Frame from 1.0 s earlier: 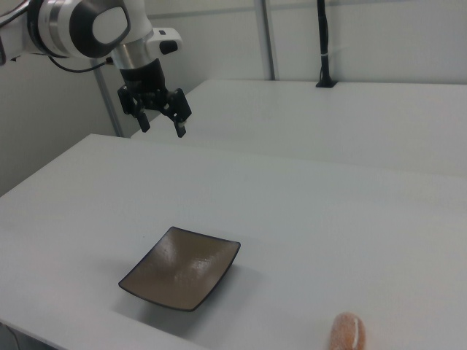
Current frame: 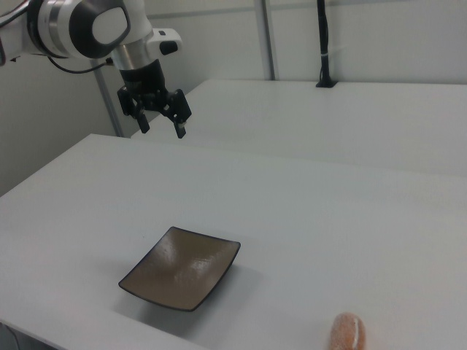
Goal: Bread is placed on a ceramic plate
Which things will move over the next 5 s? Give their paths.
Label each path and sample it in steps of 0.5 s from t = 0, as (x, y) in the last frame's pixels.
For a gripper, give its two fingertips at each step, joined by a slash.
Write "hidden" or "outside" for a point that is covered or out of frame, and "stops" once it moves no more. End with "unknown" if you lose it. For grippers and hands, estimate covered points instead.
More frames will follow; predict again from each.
oval bread roll: (347, 338) (347, 338) (347, 338) (347, 338) (347, 338) (347, 338) (347, 338) (347, 339) (346, 339) (346, 339) (327, 311)
black two-finger gripper: (145, 132)/(182, 137) (163, 143)/(203, 146) (180, 155)/(224, 155) (209, 185)/(256, 186) (247, 230)/(296, 233) (285, 275)/(337, 280) (309, 308)/(360, 314) (318, 322)/(362, 328) (327, 330)/(358, 335) (335, 337)/(353, 343) (317, 306)/(335, 311)

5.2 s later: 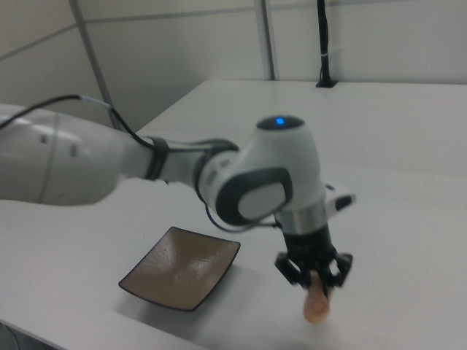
oval bread roll: (318, 298) (269, 274) (220, 249) (179, 231) (183, 257) (186, 270) (186, 274) stops
black two-finger gripper: (309, 291)/(327, 297) (260, 266)/(277, 272) (211, 242)/(228, 248) (170, 225)/(186, 231) (176, 251)/(191, 258) (175, 260)/(197, 267) (169, 256)/(203, 260) (159, 227)/(196, 230) (147, 188)/(184, 191) (135, 148)/(172, 152) (147, 130)/(184, 136)

